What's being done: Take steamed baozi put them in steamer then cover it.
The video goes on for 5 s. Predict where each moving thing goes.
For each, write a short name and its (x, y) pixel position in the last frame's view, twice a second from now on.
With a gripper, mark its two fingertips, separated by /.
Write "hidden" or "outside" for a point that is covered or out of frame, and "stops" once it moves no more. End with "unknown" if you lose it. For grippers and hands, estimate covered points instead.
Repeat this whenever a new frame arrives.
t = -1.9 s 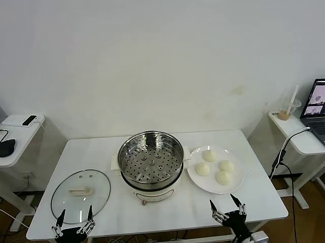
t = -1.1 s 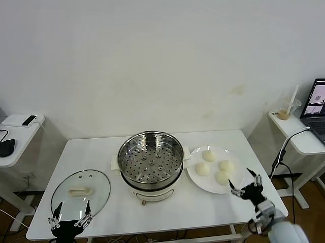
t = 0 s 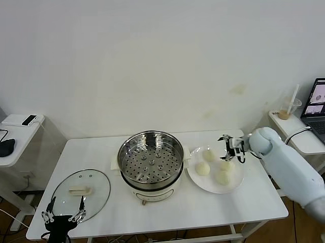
white steamed baozi: (209, 155) (209, 155) (209, 155) (209, 155) (204, 146) (196, 132) (185, 127) (170, 135) (154, 142) (148, 146) (148, 146)
robot's left gripper: (54, 197)/(81, 196) (50, 194)/(77, 193) (48, 194)/(75, 193) (47, 194)/(74, 192) (49, 194)/(76, 193) (55, 195)/(81, 194) (53, 194)/(79, 194) (47, 192)/(75, 191) (45, 193)/(72, 191) (46, 191)/(73, 189) (46, 190)/(73, 188)
robot's right gripper: (219, 142)/(221, 158) (212, 147)/(216, 162) (209, 149)/(212, 163) (210, 150)/(211, 160) (212, 147)/(213, 156) (205, 128)/(207, 139) (174, 118)/(178, 130) (150, 132)/(158, 142) (143, 141)/(154, 147) (141, 144)/(155, 150) (142, 136)/(159, 144)

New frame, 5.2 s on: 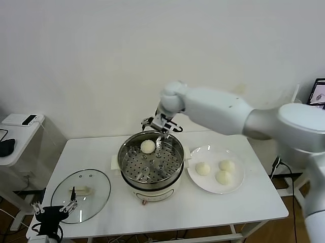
white steamed baozi: (203, 169) (203, 169) (203, 169) (203, 169) (203, 169) (203, 168) (203, 167) (204, 161) (198, 142) (177, 135) (150, 146)
robot's left gripper: (45, 189)/(73, 187) (48, 184)/(75, 184) (45, 186)/(72, 186) (43, 187)/(70, 186) (43, 188)/(70, 187) (43, 188)/(70, 187) (43, 188)/(70, 187) (43, 186)/(71, 185) (46, 183)/(73, 183) (42, 181)/(70, 180) (37, 180)/(66, 180)
robot's right gripper: (147, 129)/(162, 141) (188, 125)/(197, 142) (210, 140)/(216, 158) (208, 156)/(213, 173) (206, 160)/(210, 176) (203, 161)/(206, 176) (203, 163)/(206, 174) (206, 156)/(209, 168) (201, 131)/(204, 144) (173, 126)/(176, 141) (149, 139)/(150, 153)

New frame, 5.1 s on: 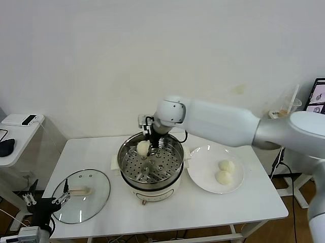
white steamed baozi: (145, 148) (137, 155) (133, 159) stops
white steamed baozi: (223, 177) (223, 177) (223, 177) (223, 177) (223, 177) (223, 177) (223, 177) (223, 177) (223, 177) (222, 176) (222, 170)
robot's left gripper: (37, 181)/(65, 180) (36, 182)/(65, 180) (35, 181)/(64, 180) (35, 180)/(64, 179) (38, 180)/(66, 179) (39, 183)/(67, 182) (37, 186)/(65, 186) (34, 189)/(62, 187) stops
robot's right gripper: (146, 142)/(148, 156) (139, 148)/(139, 162) (135, 152)/(135, 167) (141, 143)/(142, 161) (178, 135)/(183, 154) (221, 149)/(226, 168) (233, 164)/(239, 182) (223, 167)/(228, 183) (221, 169)/(226, 185) (221, 170)/(225, 184) (222, 169)/(225, 181)

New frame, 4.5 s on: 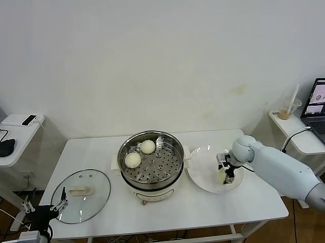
white steamed baozi: (222, 176) (222, 170) (212, 164) (188, 156) (164, 149) (150, 157) (148, 169) (148, 174) stops
robot's left gripper: (35, 189)/(63, 188) (35, 188)/(63, 186) (33, 187)/(62, 185) (29, 186)/(58, 184) (23, 188)/(53, 186) (21, 190)/(51, 187) (20, 191)/(50, 188) (21, 190)/(51, 187) (21, 189)/(51, 186) (24, 186)/(54, 183) (29, 184)/(58, 183)
robot's right gripper: (221, 170)/(225, 184) (222, 169)/(225, 181) (216, 154)/(219, 165) (197, 128)/(201, 140) (162, 133)/(168, 145) (146, 154)/(155, 164) (143, 166)/(153, 175) (142, 170)/(154, 180) (142, 159)/(157, 173) (162, 138)/(173, 155) (211, 139)/(218, 158)

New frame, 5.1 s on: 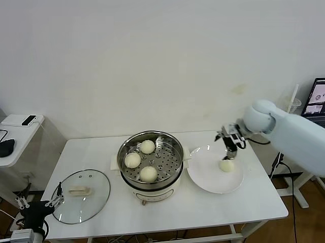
white steamed baozi: (226, 166) (226, 166) (226, 166) (226, 166) (226, 165) (225, 156) (205, 131) (190, 139) (175, 146) (160, 153) (160, 154)
robot's left gripper: (30, 184)/(59, 183) (28, 187)/(57, 185) (25, 189)/(55, 187) (25, 189)/(55, 187) (25, 189)/(55, 187) (26, 188)/(55, 186) (29, 184)/(59, 183) stops
robot's right gripper: (218, 142)/(224, 160) (231, 154)/(236, 171) (229, 155)/(233, 171) (227, 157)/(231, 173) (227, 161)/(229, 171) (226, 151)/(228, 162) (205, 126)/(207, 138) (172, 131)/(174, 144) (163, 144)/(164, 157) (162, 147)/(163, 160) (162, 139)/(162, 157)

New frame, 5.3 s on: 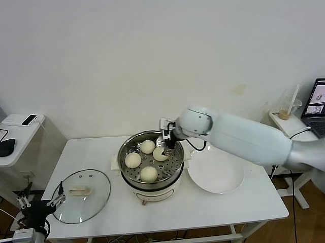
glass lid with cream handle: (81, 196) (81, 196) (81, 196) (81, 196) (81, 196) (81, 196) (81, 196) (80, 194) (80, 192) (77, 190) (73, 188)
robot's left gripper: (31, 183)/(60, 182) (35, 183)/(64, 182) (38, 179)/(66, 181) (54, 178)/(69, 190) (69, 179)/(73, 193) (74, 180)/(77, 194) (75, 177)/(77, 192) (74, 171)/(78, 185) (76, 173)/(79, 181) (75, 176)/(76, 177) (64, 172)/(65, 173)
robot's right gripper: (164, 135)/(162, 153) (172, 127)/(163, 145) (211, 123)/(193, 135) (257, 152)/(235, 155) (279, 171)/(255, 171) (287, 180)/(262, 179) (286, 183)/(261, 182) (285, 186)/(260, 185) (283, 186)/(258, 185) (280, 185)/(256, 185) (276, 182)/(252, 183)

